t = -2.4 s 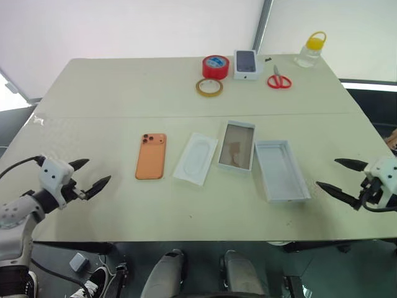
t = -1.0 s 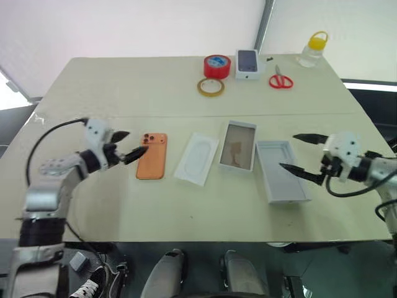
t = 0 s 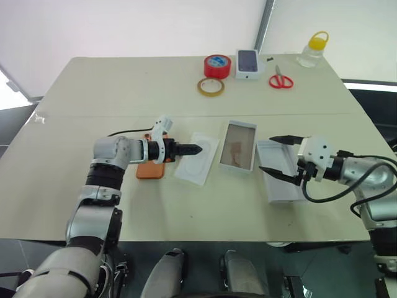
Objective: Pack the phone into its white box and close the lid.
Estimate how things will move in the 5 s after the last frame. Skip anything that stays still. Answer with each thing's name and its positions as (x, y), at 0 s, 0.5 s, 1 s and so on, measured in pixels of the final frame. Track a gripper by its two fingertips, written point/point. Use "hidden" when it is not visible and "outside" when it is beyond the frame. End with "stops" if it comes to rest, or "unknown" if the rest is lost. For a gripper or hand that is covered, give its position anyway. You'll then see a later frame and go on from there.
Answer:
white insert tray: (196, 159) (197, 159) (189, 144) (189, 133) (197, 128) (201, 136) (205, 149) (205, 151) (205, 151) (202, 160) (200, 162)
white box base with brown interior: (237, 147) (237, 147) (237, 147) (234, 148) (211, 153) (205, 155) (205, 155) (205, 155) (205, 155) (202, 162) (200, 164)
left gripper: (202, 149)/(201, 151) (192, 153)/(191, 155) (181, 141)/(180, 142) (180, 131)/(178, 132) (187, 127)/(185, 128) (192, 135)/(190, 136) (203, 139)/(201, 142) (168, 128)/(184, 138) (146, 124)/(166, 141) (143, 123)/(163, 140) (135, 132)/(155, 145)
right gripper: (269, 138)/(258, 167) (272, 135)/(260, 164) (238, 147)/(232, 175) (230, 164)/(228, 172) (206, 173)/(204, 178) (226, 162)/(224, 182) (239, 150)/(234, 173) (220, 132)/(218, 138) (202, 148)/(202, 150) (195, 172)/(195, 174) (190, 148)/(191, 150)

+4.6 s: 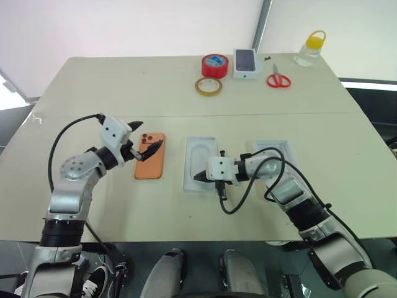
orange phone: (151, 156) (148, 156) (146, 156) (148, 156) (149, 156) (149, 155) (148, 154) (148, 150) (156, 140) (157, 138) (169, 136)
white insert tray: (201, 162) (200, 162) (198, 163) (198, 163) (198, 164) (198, 164) (198, 164) (198, 163) (198, 163) (196, 160) (193, 146)
white box base with brown interior: (201, 164) (200, 164) (198, 164) (198, 165) (198, 165) (198, 165) (198, 165) (198, 165) (198, 165) (196, 162) (193, 148)
left gripper: (143, 122)/(163, 140) (133, 135)/(153, 146) (140, 151)/(138, 155) (151, 153)/(147, 156) (159, 155)/(154, 159) (156, 160)/(153, 162) (153, 161)/(150, 163) (153, 156)/(151, 159) (162, 148)/(159, 150) (164, 146)/(161, 148) (175, 143)/(172, 146)
right gripper: (194, 177)/(194, 179) (189, 140)/(190, 142) (163, 155)/(163, 158) (163, 157)/(163, 159) (162, 158)/(162, 160) (162, 158)/(162, 160) (162, 152)/(162, 155) (173, 155)/(174, 163) (198, 180)/(199, 196) (195, 184)/(195, 188) (194, 165)/(193, 170)

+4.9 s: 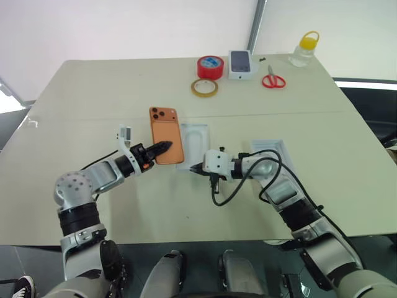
orange phone: (166, 135) (178, 138) (190, 148) (191, 148) (192, 148) (194, 148) (193, 140) (195, 141) stops
left gripper: (172, 143)/(170, 145) (183, 145)/(180, 147) (194, 147)/(189, 151) (198, 141)/(194, 146) (192, 145)/(189, 148) (192, 148)/(189, 150) (190, 141)/(188, 143) (193, 143)/(190, 145) (193, 142)/(190, 145) (195, 137)/(190, 142) (195, 142)/(191, 146)
right gripper: (190, 167)/(189, 170) (209, 159)/(207, 170) (225, 151)/(220, 169) (222, 149)/(216, 167) (221, 149)/(216, 166) stops

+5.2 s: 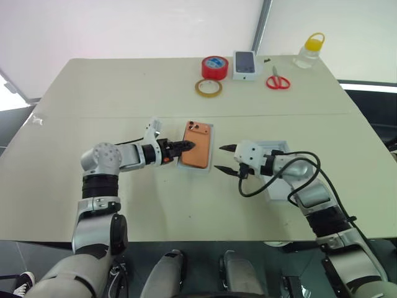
orange phone: (196, 145) (195, 145) (196, 145) (196, 145) (210, 150) (239, 159) (254, 160) (251, 157) stops
white box base with brown interior: (196, 147) (195, 147) (196, 147) (196, 147) (210, 152) (239, 160) (254, 161) (251, 158) stops
white box lid with phone picture: (282, 171) (280, 171) (280, 171) (281, 169) (288, 173) (303, 175) (312, 173) (311, 170) (316, 170) stops
left gripper: (195, 144)/(192, 147) (192, 149)/(190, 151) (168, 127)/(166, 129) (172, 142)/(171, 144) (195, 149)/(194, 151) (223, 159)/(221, 161) (236, 162)/(235, 163) (230, 155)/(228, 156) (219, 142)/(218, 143) (187, 133)/(198, 152) (182, 147)/(187, 174)
right gripper: (218, 148)/(213, 166) (218, 148)/(213, 166) (220, 145)/(216, 157) (218, 145)/(218, 147) (226, 153)/(226, 155) (257, 160)/(257, 162) (271, 159)/(271, 161) (269, 152)/(269, 154) (272, 143)/(273, 146) (290, 127)/(271, 144) (294, 166)/(283, 173)

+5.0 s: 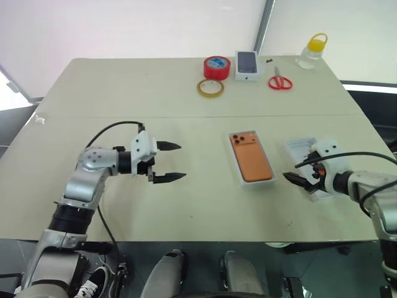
white box lid with phone picture: (318, 169) (318, 169) (318, 169) (321, 164) (299, 159) (262, 156) (224, 153) (225, 153) (236, 155) (242, 157) (246, 157)
left gripper: (182, 147)/(187, 174) (181, 149)/(185, 178) (183, 150)/(189, 179) (183, 149)/(190, 177) (185, 147)/(191, 169) (189, 146)/(192, 159) (193, 144)/(193, 148) (210, 147)/(209, 149) (223, 150)/(222, 152) (214, 159)/(213, 161) (227, 163)/(225, 165)
right gripper: (294, 166)/(283, 173) (295, 173)/(283, 177) (296, 173)/(290, 172) (298, 169)/(295, 167) (280, 163)/(278, 162) (249, 156)/(247, 155) (218, 150)/(216, 148) (223, 140)/(221, 137) (240, 130)/(238, 128) (254, 137)/(253, 139) (264, 143)/(263, 145)

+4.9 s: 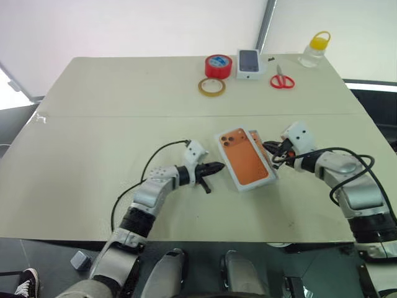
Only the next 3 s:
white box lid with phone picture: (245, 158) (251, 153) (254, 153) (254, 155) stops
left gripper: (225, 165)/(224, 166) (232, 158)/(231, 160) (234, 155)/(233, 157) (234, 155)/(233, 157) (249, 132)/(247, 134) (239, 140)/(244, 149) (181, 140)/(196, 156)
right gripper: (263, 143)/(262, 145) (267, 143)/(267, 145) (269, 143)/(269, 146) (270, 148)/(270, 151) (260, 129)/(259, 130) (262, 152)/(257, 157) (259, 135)/(244, 155)

